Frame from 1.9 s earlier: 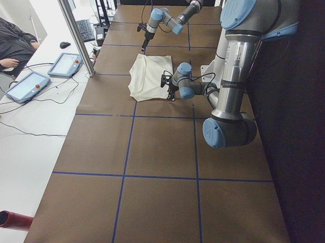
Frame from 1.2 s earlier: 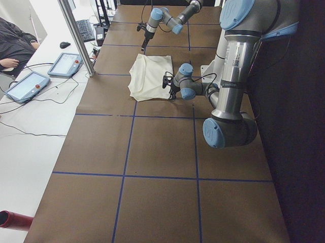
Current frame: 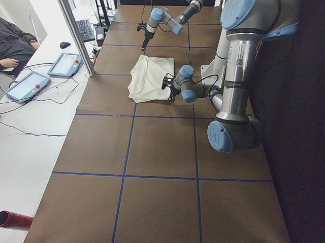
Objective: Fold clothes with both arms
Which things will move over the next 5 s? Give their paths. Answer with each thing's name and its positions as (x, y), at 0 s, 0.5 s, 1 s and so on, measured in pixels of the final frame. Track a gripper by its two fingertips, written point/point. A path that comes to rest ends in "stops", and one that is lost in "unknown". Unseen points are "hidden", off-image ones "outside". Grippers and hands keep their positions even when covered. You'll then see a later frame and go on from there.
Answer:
cream shirt: (151, 79) (144, 83) (136, 86) stops
robot's left gripper: (169, 100)/(169, 100) (139, 107)/(140, 107) (109, 102)/(109, 102) (101, 98)/(102, 96) (103, 99)/(109, 91) (104, 99)/(110, 91) stops
robot's right gripper: (142, 51)/(145, 46) (142, 51)/(145, 46) (142, 50)/(145, 45) (141, 51)/(144, 46) (140, 58)/(143, 54) (144, 67)/(147, 63) (148, 71)/(151, 67) (150, 72)/(152, 69) (152, 73)/(154, 70) (153, 73)/(153, 72) (153, 71)/(153, 71)

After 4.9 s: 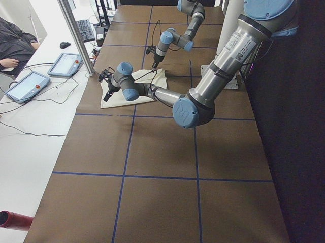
cream shirt: (134, 89) (142, 83) (149, 78) stops
robot's left gripper: (105, 101)/(112, 92) (106, 101)/(112, 92) (106, 100)/(112, 91) (110, 99)/(117, 90) (120, 101)/(125, 91) (120, 102)/(126, 91) (120, 101)/(126, 91) (120, 101)/(126, 91) (120, 101)/(126, 91) (120, 102)/(126, 91) (123, 97)/(127, 86)
robot's right gripper: (153, 72)/(153, 71) (159, 66)/(159, 66) (169, 64)/(169, 64) (171, 65)/(171, 60) (174, 67)/(173, 61) (175, 68)/(174, 65) (176, 68)/(175, 66) (175, 67)/(175, 67) (175, 64)/(175, 64) (181, 65)/(181, 63) (174, 60)/(174, 55)

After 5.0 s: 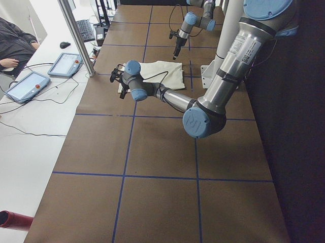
robot's left gripper: (123, 96)/(128, 85) (150, 89)/(150, 77) (174, 87)/(171, 78) (182, 88)/(178, 80) (186, 89)/(183, 81) stops
robot's right gripper: (173, 59)/(174, 54) (170, 54)/(172, 52) (167, 51)/(171, 50) stops

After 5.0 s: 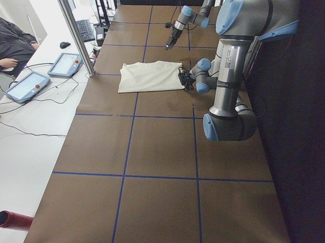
cream shirt: (151, 77) (151, 77) (151, 77) (151, 77) (151, 77) (151, 77) (151, 77) (152, 76) (153, 75) (159, 75) (163, 75)
robot's left gripper: (184, 89)/(181, 82) (184, 89)/(181, 83) (182, 85)/(182, 84) (182, 83)/(182, 83) (182, 82)/(182, 82) (182, 82)/(182, 82) (182, 82)/(182, 82) (182, 82)/(182, 82) (183, 77)/(183, 76) (190, 61)/(190, 61) (180, 58)/(180, 57)
robot's right gripper: (166, 50)/(170, 49) (166, 50)/(170, 49) (166, 51)/(170, 50) (166, 58)/(170, 56) (167, 64)/(171, 61) (169, 65)/(173, 62) (170, 66)/(173, 63) (172, 65)/(172, 65) (171, 61)/(172, 61) (178, 49)/(178, 49) (174, 50)/(175, 50)

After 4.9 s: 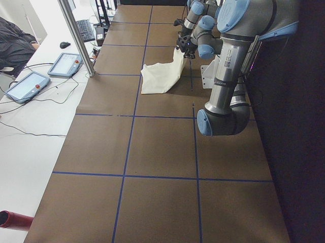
cream shirt: (164, 74) (161, 76) (158, 77) stops
robot's left gripper: (184, 57)/(184, 57) (163, 63)/(163, 62) (153, 72)/(153, 72) (151, 76)/(151, 75) (150, 77)/(150, 69) (148, 77)/(149, 67) (148, 77)/(149, 67) (149, 76)/(149, 66) (149, 77)/(150, 67) (152, 78)/(157, 67) (154, 81)/(162, 73)
robot's right gripper: (177, 49)/(177, 49) (164, 52)/(164, 52) (155, 62)/(155, 62) (152, 64)/(153, 64) (150, 63)/(153, 60) (155, 65)/(157, 59) (155, 69)/(156, 62) (150, 68)/(151, 61) (142, 64)/(144, 58) (136, 55)/(138, 51) (136, 52)/(137, 46)

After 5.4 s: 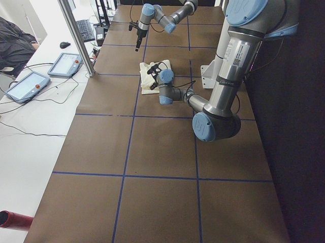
robot's left gripper: (153, 87)/(162, 79) (158, 85)/(166, 77) (163, 84)/(171, 77) (165, 84)/(173, 76) (170, 86)/(178, 79) (173, 87)/(181, 79) (168, 87)/(176, 78) (164, 80)/(169, 68) (168, 75)/(169, 63) (170, 79)/(170, 67) (169, 83)/(168, 72)

